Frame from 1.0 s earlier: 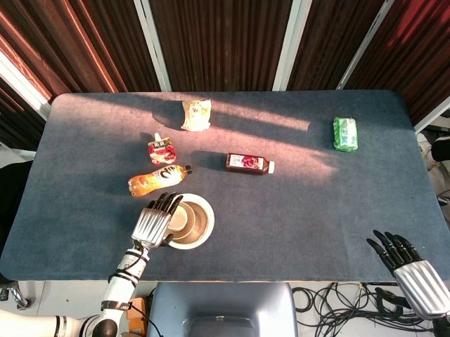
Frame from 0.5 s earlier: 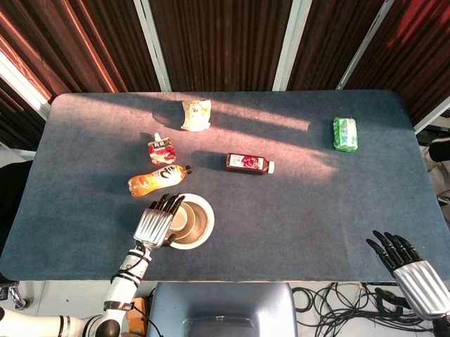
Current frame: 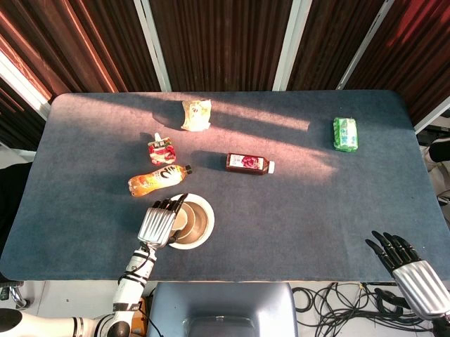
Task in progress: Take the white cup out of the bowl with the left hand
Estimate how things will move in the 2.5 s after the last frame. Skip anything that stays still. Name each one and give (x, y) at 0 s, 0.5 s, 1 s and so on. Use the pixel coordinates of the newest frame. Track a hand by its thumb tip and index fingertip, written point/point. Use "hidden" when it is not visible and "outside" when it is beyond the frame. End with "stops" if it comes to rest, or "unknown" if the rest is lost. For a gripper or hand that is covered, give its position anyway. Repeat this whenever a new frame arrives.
white cup: (176, 218) (170, 219) (136, 225) (115, 233) (115, 238) (111, 243)
left robot hand: (179, 231)/(187, 194) (174, 228)/(179, 192) (140, 233)/(143, 195) (121, 242)/(123, 204) (121, 249)/(125, 210) (116, 255)/(121, 215)

